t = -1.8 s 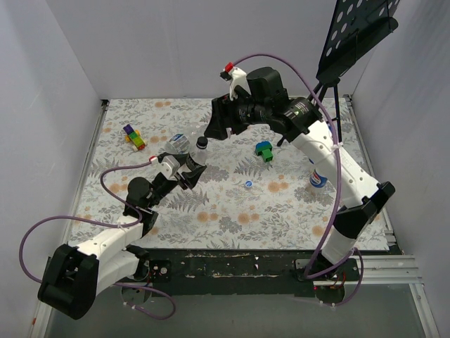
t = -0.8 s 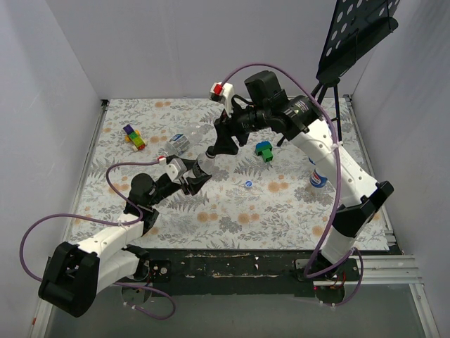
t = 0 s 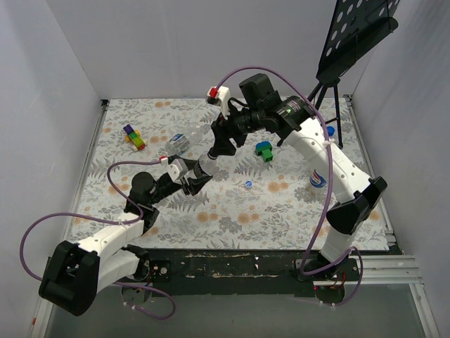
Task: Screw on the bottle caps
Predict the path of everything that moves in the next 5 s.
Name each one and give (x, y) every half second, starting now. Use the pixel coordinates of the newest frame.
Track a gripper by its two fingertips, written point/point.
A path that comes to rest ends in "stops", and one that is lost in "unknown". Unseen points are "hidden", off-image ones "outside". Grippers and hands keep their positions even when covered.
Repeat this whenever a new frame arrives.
small clear plastic bottle: (202, 167) (203, 167) (203, 168) (204, 169) (205, 171) (207, 172) (210, 173) (210, 173) (210, 175) (212, 178) (213, 174)
black bottle cap: (212, 153) (213, 153) (214, 154) (214, 157) (215, 159) (218, 158) (223, 153) (219, 161) (219, 164) (220, 168) (219, 163)
robot's left gripper: (204, 162)/(212, 175) (204, 163)/(212, 175) (205, 163)/(212, 176) (206, 164)/(213, 177) (206, 165)/(213, 178) (211, 168)/(216, 182) (213, 169)/(218, 183) (213, 169)/(218, 183) (214, 171)/(219, 185) (216, 178)/(219, 192) (217, 179)/(218, 192)
robot's right gripper: (212, 153)/(218, 140) (217, 148)/(224, 135) (213, 151)/(218, 139) (212, 155)/(216, 146) (213, 157)/(215, 152) (217, 158)/(219, 153) (223, 154)/(224, 149) (220, 159)/(221, 153) (220, 162)/(220, 157) (220, 169)/(219, 163) (218, 168)/(217, 162)

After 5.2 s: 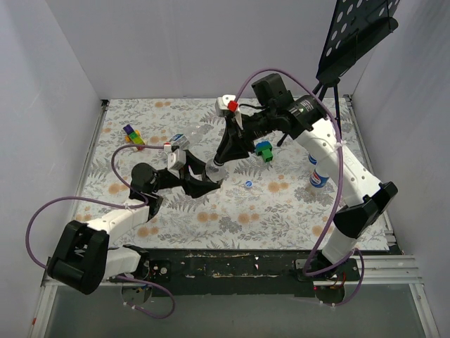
small clear plastic bottle: (213, 172) (212, 168) (208, 168) (206, 166) (208, 155) (198, 144) (179, 141) (176, 141) (179, 142) (180, 143) (182, 144)
black bottle cap: (219, 161) (217, 156) (214, 154) (216, 156) (238, 184) (243, 191) (243, 191) (244, 192) (245, 193) (250, 202) (250, 204)
robot's left gripper: (219, 170)/(221, 184) (214, 160)/(220, 174) (207, 161)/(218, 172) (202, 160)/(215, 169) (204, 151)/(217, 160) (195, 148)/(208, 154) (171, 144)/(185, 148) (172, 145)/(186, 150) (174, 146)/(188, 151) (175, 147)/(189, 152) (177, 148)/(191, 154)
robot's right gripper: (218, 160)/(216, 154) (215, 153)/(215, 147) (211, 153)/(214, 148) (210, 149)/(215, 146) (224, 129)/(236, 119) (245, 166)/(261, 158) (245, 187)/(249, 184) (244, 187)/(244, 187) (246, 193)/(246, 193) (251, 202)/(251, 202) (246, 202)/(253, 199)

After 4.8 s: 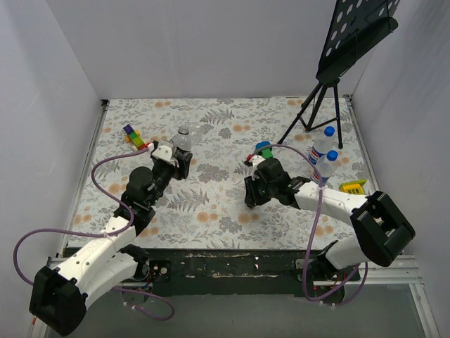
small clear plastic bottle: (181, 144) (184, 146) (186, 146) (187, 146) (188, 146) (188, 146) (182, 144) (169, 141) stops
robot's left gripper: (177, 147)/(191, 153) (180, 150)/(194, 156) (181, 151)/(194, 157) (183, 152)/(196, 158) (183, 152)/(196, 158) (184, 152)/(197, 159) (177, 150)/(191, 155) (163, 144)/(178, 148) stops
robot's right gripper: (245, 201)/(250, 198) (249, 204)/(257, 200) (250, 205)/(256, 202) (249, 200)/(256, 196) (249, 200)/(255, 197) (248, 202)/(250, 201) (267, 184)/(267, 184) (264, 187)/(264, 187) (251, 200)/(252, 198) (249, 209)/(254, 197) (255, 204)/(269, 196)

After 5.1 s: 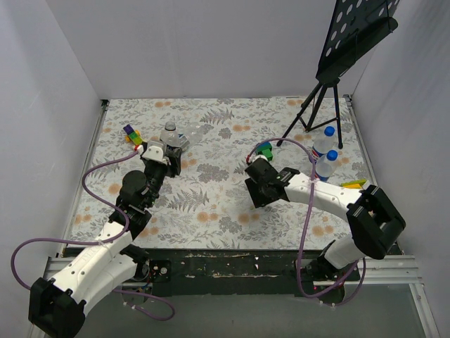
robot's right gripper: (258, 202)/(271, 197) (260, 201)/(272, 198) (260, 200)/(271, 197) (259, 204)/(269, 201) (261, 203)/(264, 201) (255, 204)/(267, 198) (262, 198)/(270, 195) (261, 200)/(268, 197) (256, 205)/(264, 202) (258, 201)/(258, 201) (277, 185)/(277, 185)

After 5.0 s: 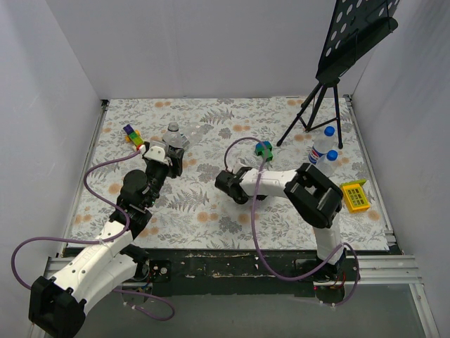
small clear plastic bottle: (172, 141) (172, 141) (172, 141) (179, 142) (201, 160) (204, 180) (205, 185) (205, 187) stops
black bottle cap: hidden hidden hidden hidden hidden (266, 193) (266, 193) (266, 192) (261, 186) (242, 180) (240, 175)
robot's left gripper: (167, 144)/(182, 149) (167, 144)/(182, 149) (167, 144)/(182, 149) (173, 146)/(187, 151) (200, 170)/(210, 175) (201, 186)/(211, 191) (199, 187)/(213, 193) (197, 179)/(216, 187) (199, 155)/(220, 163) (225, 169)/(237, 176) (227, 172)/(236, 177)
robot's right gripper: (276, 185)/(276, 185) (260, 197)/(263, 191) (255, 203)/(261, 195) (263, 193)/(274, 189) (252, 189)/(265, 183) (268, 193)/(277, 191) (271, 192)/(276, 191) (270, 192)/(272, 191) (269, 186)/(269, 186) (243, 176)/(243, 176) (244, 172)/(244, 172)

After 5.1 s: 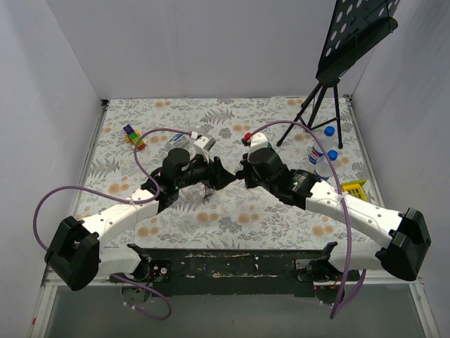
black bottle cap: (240, 175) hidden hidden (224, 171) (224, 173) (223, 175) (222, 175) (223, 173) (225, 175) stops
robot's left gripper: (228, 172)/(236, 177) (227, 177)/(234, 180) (228, 177)/(232, 179) (226, 177)/(227, 177) (225, 168)/(225, 169) (225, 177)/(225, 178) (223, 169)/(222, 170) (225, 169)/(224, 170) (227, 172)/(227, 173) (227, 173)/(227, 174) (230, 173)/(225, 179)
robot's right gripper: (243, 172)/(243, 172) (237, 176)/(237, 176) (234, 177)/(234, 177) (226, 180)/(234, 175) (228, 192)/(240, 170) (228, 199)/(232, 173) (228, 190)/(231, 167) (224, 187)/(226, 167) (224, 183)/(225, 169) (224, 183)/(225, 171) (225, 183)/(225, 173)

